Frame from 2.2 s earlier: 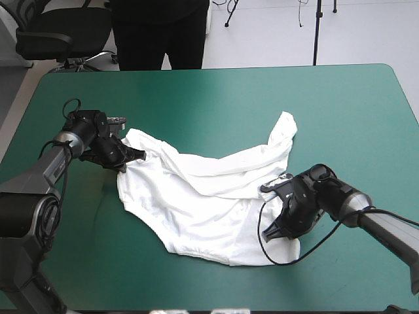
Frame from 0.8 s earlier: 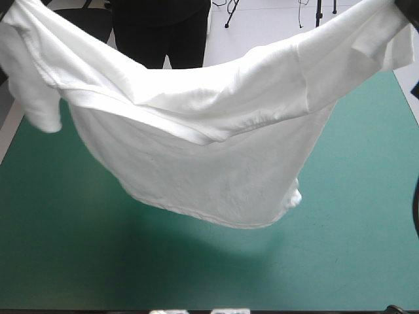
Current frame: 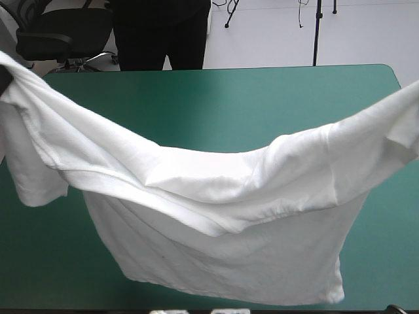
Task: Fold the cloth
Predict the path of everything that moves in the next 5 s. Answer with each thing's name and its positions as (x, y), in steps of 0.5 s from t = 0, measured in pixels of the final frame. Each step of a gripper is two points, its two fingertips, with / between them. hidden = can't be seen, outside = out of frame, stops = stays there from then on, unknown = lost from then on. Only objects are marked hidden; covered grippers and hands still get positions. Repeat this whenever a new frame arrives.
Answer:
white T-shirt: (213, 200) (215, 190) (218, 181) (218, 179) (218, 183) stops
left gripper: (13, 76)/(10, 80) (72, 76)/(69, 80) (130, 77)/(127, 80) (155, 83)/(150, 93) (150, 96)/(143, 115) (128, 131)/(120, 155) (130, 196)/(121, 216) (139, 209)/(132, 222) (139, 222)/(136, 223) stops
right gripper: outside outside (292, 88)/(294, 91) (294, 85)/(297, 95) (297, 81)/(302, 103) (293, 102)/(302, 128) (279, 164)/(291, 189) (291, 190)/(303, 215) (298, 216)/(311, 241) (292, 234)/(303, 256) (288, 240)/(296, 255)

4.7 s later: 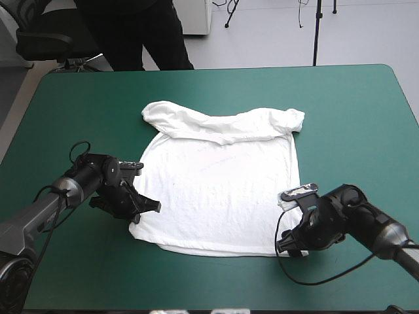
white T-shirt: (218, 183) (218, 183) (216, 177) (210, 151) (208, 144) (206, 128) (208, 97) (212, 69) (216, 41) (217, 80) (217, 120)
left gripper: (138, 222)/(136, 223) (138, 221)/(135, 223) (134, 210)/(131, 212) (112, 158)/(109, 161) (59, 88)/(56, 93) (27, 47)/(24, 52) outside outside (138, 9)/(136, 12) (135, 80)/(133, 83) (133, 153)/(130, 155)
right gripper: (286, 235)/(296, 256) (290, 244)/(296, 254) (296, 238)/(299, 240) (303, 166)/(305, 169) (368, 80)/(370, 84) (406, 28)/(408, 34) outside outside (310, 0)/(313, 3) (310, 74)/(313, 76) (310, 149)/(312, 152)

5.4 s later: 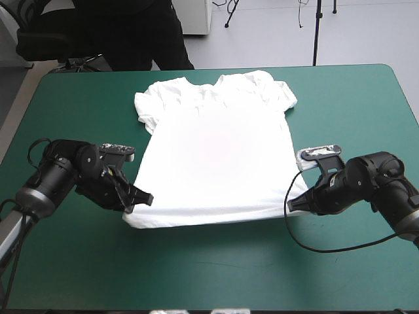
white T-shirt: (217, 152) (217, 169) (218, 182) (219, 186) (219, 186) (219, 185) (219, 185) (218, 185) (216, 183) (213, 178) (216, 166)
left gripper: (130, 211)/(128, 213) (130, 237)/(127, 238) (136, 247)/(127, 248) (144, 197)/(132, 205) (146, 146)/(140, 162) (150, 157)/(146, 166) (155, 168)/(152, 169) (154, 168)/(151, 168) (152, 162)/(150, 163) (148, 147)/(145, 148) (140, 120)/(137, 122)
right gripper: (310, 209)/(312, 212) (315, 244)/(318, 246) (314, 250)/(320, 261) (305, 200)/(315, 224) (297, 160)/(304, 182) (287, 148)/(292, 168) (276, 137)/(281, 155) (277, 152)/(281, 159) (283, 155)/(286, 156) (290, 146)/(293, 147) (301, 119)/(303, 121)

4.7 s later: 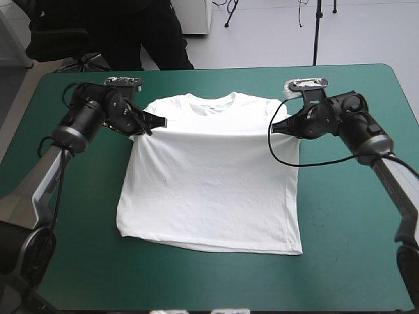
white T-shirt: (211, 173) (219, 161) (217, 142) (221, 105) (225, 83) (225, 113) (226, 143) (228, 164) (229, 173) stops
left gripper: (141, 132)/(139, 134) (138, 112)/(136, 115) (133, 102)/(131, 105) (144, 61)/(142, 65) (154, 44)/(152, 47) (155, 111)/(153, 113) (155, 173)/(152, 175) (151, 204)/(148, 205) (154, 213)/(150, 213) (159, 205)/(146, 208) (155, 144)/(143, 170)
right gripper: (295, 135)/(298, 137) (305, 107)/(307, 110) (313, 84)/(315, 88) (309, 57)/(311, 60) (306, 47)/(308, 50) (304, 106)/(306, 108) (303, 161)/(305, 163) (308, 195)/(311, 196) (310, 204)/(314, 209) (309, 176)/(319, 196) (315, 159)/(321, 178)

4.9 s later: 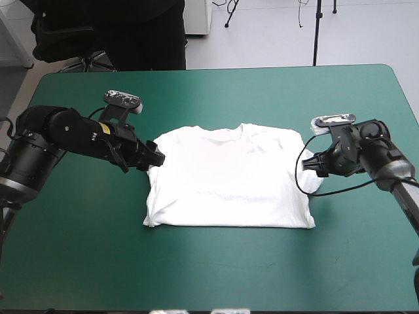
left gripper: (155, 145)/(143, 170) (154, 141)/(143, 168) (153, 140)/(141, 167) (152, 140)/(141, 167) (145, 137)/(135, 164) (138, 134)/(130, 152) (150, 156)/(145, 162) (155, 158)/(153, 159) (180, 144)/(177, 146) (187, 160)/(184, 160) (192, 161)/(173, 156)
right gripper: (317, 157)/(323, 177) (308, 167)/(313, 181) (315, 174)/(317, 176) (283, 155)/(285, 156) (260, 174)/(280, 171) (288, 129)/(300, 154) (290, 128)/(302, 154) (287, 130)/(298, 155) (287, 130)/(299, 155) (289, 130)/(301, 156) (293, 130)/(306, 156)

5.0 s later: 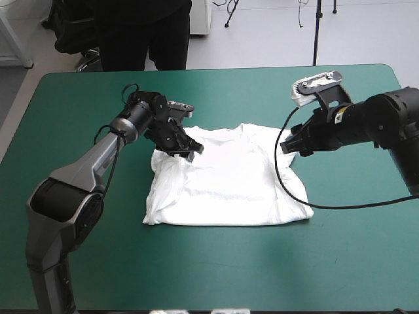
white T-shirt: (227, 177) (227, 177) (227, 177) (227, 177) (227, 177) (227, 177) (227, 176) (227, 173) (224, 167) (221, 161) (219, 150)
left gripper: (192, 161)/(173, 156) (172, 172)/(158, 179) (153, 182)/(143, 202) (152, 195)/(145, 211) (156, 209)/(151, 216) (158, 220)/(155, 220) (158, 220)/(156, 220) (155, 209)/(153, 209) (152, 191)/(149, 192) (149, 175)/(147, 177) (148, 145)/(146, 148)
right gripper: (293, 130)/(306, 156) (308, 151)/(319, 178) (323, 173)/(333, 200) (318, 181)/(327, 207) (308, 186)/(317, 210) (298, 192)/(307, 213) (298, 208)/(302, 217) (301, 208)/(304, 209) (300, 191)/(302, 192) (295, 170)/(298, 172) (292, 140)/(294, 142)

